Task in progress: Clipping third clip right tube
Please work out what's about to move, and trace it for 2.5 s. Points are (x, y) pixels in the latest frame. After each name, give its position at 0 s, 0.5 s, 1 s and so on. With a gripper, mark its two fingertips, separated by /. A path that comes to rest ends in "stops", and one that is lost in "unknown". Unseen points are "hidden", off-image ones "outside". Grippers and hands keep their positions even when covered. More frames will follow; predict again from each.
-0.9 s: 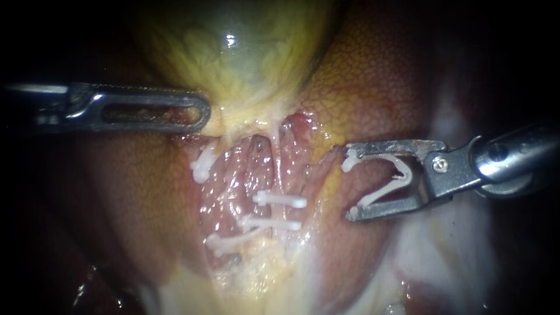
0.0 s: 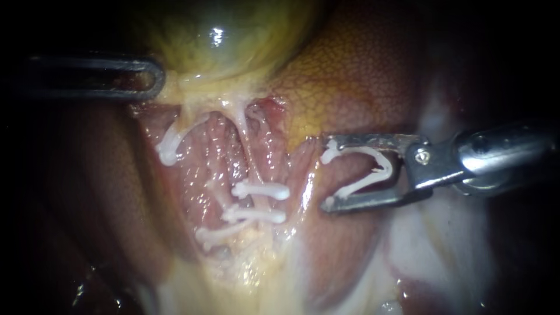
white surgical clip: (359, 173) (321, 155) (296, 146) (261, 144) (243, 147) (242, 148)
left gripper: (165, 78)/(162, 84) (168, 81)/(165, 87) (172, 85)/(169, 90) stops
right gripper: (324, 140)/(322, 207) (288, 127)/(282, 186) (267, 123)/(261, 172) (230, 123)/(225, 164) (207, 129)/(212, 172) (202, 131)/(208, 172)

